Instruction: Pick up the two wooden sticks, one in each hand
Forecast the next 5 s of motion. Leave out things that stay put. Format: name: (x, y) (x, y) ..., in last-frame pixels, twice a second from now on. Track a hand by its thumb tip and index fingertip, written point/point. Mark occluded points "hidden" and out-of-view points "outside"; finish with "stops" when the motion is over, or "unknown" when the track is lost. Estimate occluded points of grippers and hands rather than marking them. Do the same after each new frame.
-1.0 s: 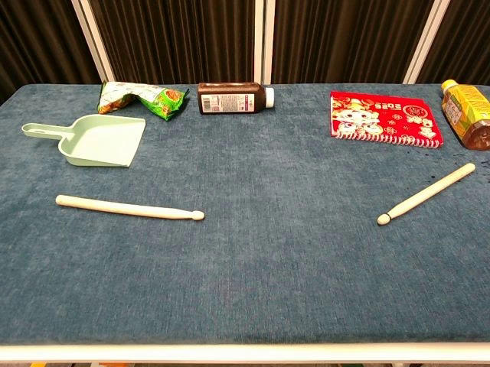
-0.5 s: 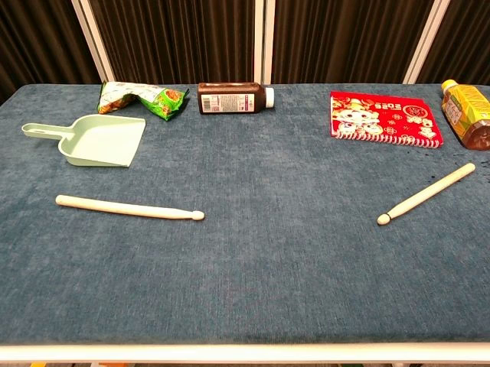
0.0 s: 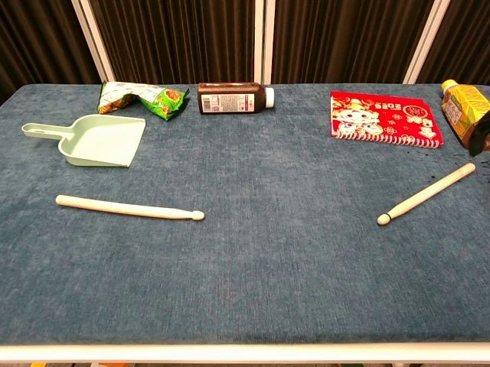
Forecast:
plain wooden drumstick: (129, 209) (129, 209) (129, 209) (129, 209) (129, 209) (129, 209) (130, 209) (130, 211) (132, 207) (141, 171) (171, 110)
wooden drumstick with black ring: (427, 193) (427, 193) (424, 188) (441, 142) (475, 74) (488, 62) (488, 77) (487, 84) (485, 98) (462, 110) (374, 122)
left robot hand: outside outside outside outside (65, 197)/(80, 177) (79, 205)/(93, 185) (91, 212)/(98, 199) (92, 212)/(97, 201) (93, 212)/(98, 200) (99, 190)/(103, 178) (134, 138)/(130, 126)
right robot hand: (488, 176)/(473, 154) (454, 184)/(441, 171) (450, 183)/(442, 173) (471, 145)/(463, 134) outside outside outside outside outside outside (405, 152)/(400, 134)

